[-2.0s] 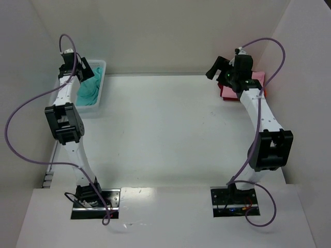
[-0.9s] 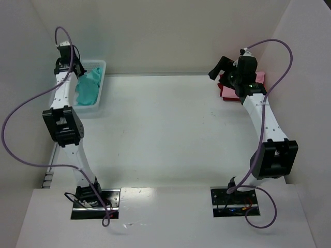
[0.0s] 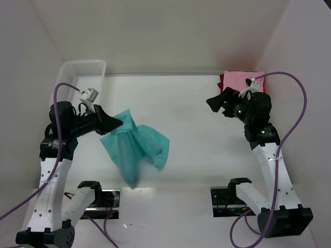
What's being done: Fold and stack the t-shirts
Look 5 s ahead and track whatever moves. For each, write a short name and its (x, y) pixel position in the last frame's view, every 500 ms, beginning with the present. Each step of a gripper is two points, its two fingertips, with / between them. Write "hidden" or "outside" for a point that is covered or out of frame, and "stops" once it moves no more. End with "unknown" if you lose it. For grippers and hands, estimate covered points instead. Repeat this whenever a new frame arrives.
teal t-shirt: (134, 146) (136, 149) (136, 149) (136, 149) (136, 149) (135, 149) (135, 148) (140, 143) (181, 113) (198, 116) (202, 115)
robot's left gripper: (122, 122)/(122, 122) (117, 115)/(131, 117) (93, 63)/(113, 63) (124, 86)/(142, 91) (126, 108)/(142, 113) (125, 107)/(141, 113) (123, 107)/(140, 112) (121, 106)/(138, 111) (134, 122)/(148, 127) (157, 120)/(169, 128) (178, 124)/(190, 131)
robot's right gripper: (207, 100)/(221, 104) (205, 103)/(218, 108) (179, 117)/(193, 119) (165, 134)/(179, 133) (165, 145)/(180, 145) (159, 158)/(173, 158) (158, 155)/(165, 156) (166, 125)/(166, 125) (191, 84)/(191, 84) (205, 98)/(205, 98) (225, 100)/(225, 100)

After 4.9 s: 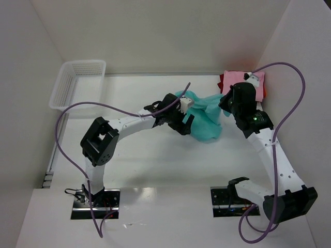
teal t-shirt: (202, 115) (206, 115) (210, 116) (210, 116) (188, 91) (169, 81) (171, 86) (176, 91) (172, 114) (169, 132) (175, 100)
robot's left gripper: (178, 124)/(190, 132) (183, 122)/(195, 126) (189, 125)/(197, 127) (194, 127)/(194, 127) (144, 66)/(144, 66) (99, 59)/(99, 59) (98, 69)/(98, 69) (101, 87)/(101, 87) (122, 127)/(122, 127) (122, 130)/(122, 130) (120, 94)/(120, 94)
robot's right gripper: (223, 99)/(223, 99) (243, 101)/(243, 101) (242, 102)/(242, 102) (241, 102)/(241, 102) (242, 80)/(242, 80) (247, 49)/(247, 49) (250, 47)/(250, 47) (250, 42)/(250, 42) (233, 82)/(233, 82) (222, 94)/(222, 94) (233, 44)/(233, 44)

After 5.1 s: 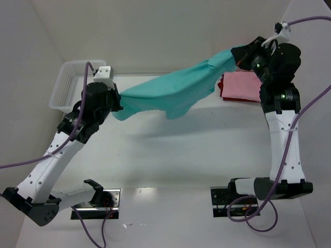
teal t-shirt: (176, 90) (170, 125) (172, 129) (172, 131) (172, 131) (171, 129) (166, 123) (166, 102) (165, 95) (163, 123) (176, 136)
robot's left gripper: (120, 97)/(120, 97) (119, 117)/(137, 117) (143, 116)/(158, 120) (165, 103)/(177, 110) (169, 108)/(180, 115) (176, 112)/(176, 112) (167, 96)/(167, 96) (111, 58)/(111, 58) (92, 69)/(92, 69) (114, 101)/(114, 101) (119, 132)/(133, 130)
robot's right gripper: (233, 49)/(233, 49) (214, 110)/(214, 110) (213, 125)/(213, 125) (213, 130)/(213, 130) (214, 130)/(214, 130) (213, 130)/(213, 130) (214, 128)/(214, 128) (226, 78)/(226, 78) (233, 42)/(233, 42) (219, 92)/(219, 92) (218, 108)/(218, 108)

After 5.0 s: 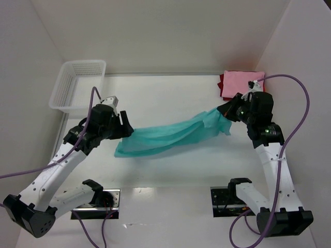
teal t-shirt: (176, 135) (174, 139) (174, 139) (174, 139) (174, 139) (174, 139) (174, 139) (174, 139) (172, 134) (170, 118) (168, 103)
robot's left gripper: (120, 132)/(133, 130) (123, 138)/(139, 136) (132, 143)/(147, 142) (138, 140)/(151, 140) (139, 143)/(152, 143) (139, 146)/(151, 146) (143, 146)/(148, 146) (146, 144)/(146, 144) (136, 119)/(136, 119) (111, 99)/(111, 99) (100, 76)/(100, 76)
robot's right gripper: (219, 107)/(219, 107) (219, 118)/(219, 118) (218, 119)/(218, 119) (219, 119)/(219, 119) (219, 120)/(219, 120) (219, 119)/(219, 119) (219, 120)/(219, 120) (219, 120)/(219, 120) (220, 116)/(220, 116) (227, 90)/(227, 90) (231, 56)/(231, 56)

